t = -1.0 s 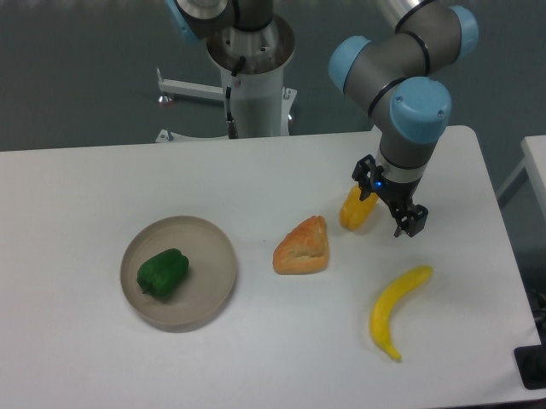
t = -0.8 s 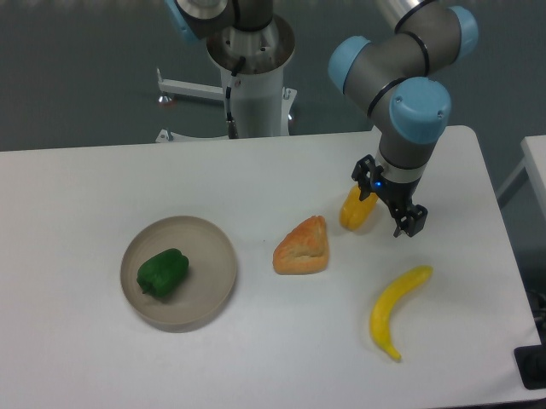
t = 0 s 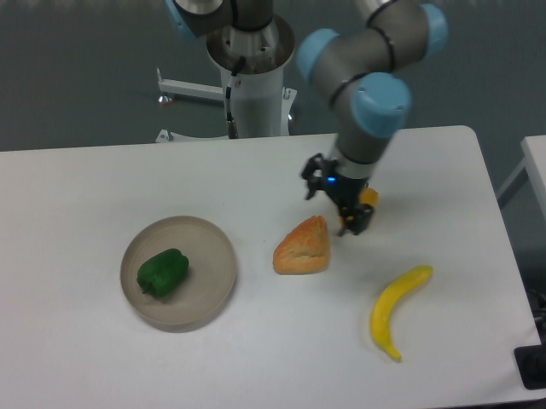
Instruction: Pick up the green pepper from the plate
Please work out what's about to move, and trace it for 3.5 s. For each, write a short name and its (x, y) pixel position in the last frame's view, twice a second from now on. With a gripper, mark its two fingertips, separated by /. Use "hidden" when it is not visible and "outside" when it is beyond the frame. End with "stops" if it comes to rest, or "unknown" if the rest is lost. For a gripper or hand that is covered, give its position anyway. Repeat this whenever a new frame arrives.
green pepper: (163, 273) (163, 273) (163, 273) (182, 271) (206, 268) (230, 265) (318, 243) (361, 219)
gripper: (346, 233)/(316, 199) (251, 243)/(216, 214) (200, 271)/(161, 247) (182, 280)/(144, 255) (162, 274)/(154, 269) (243, 263)/(236, 261) (328, 244)/(321, 241) (368, 222)/(362, 218)

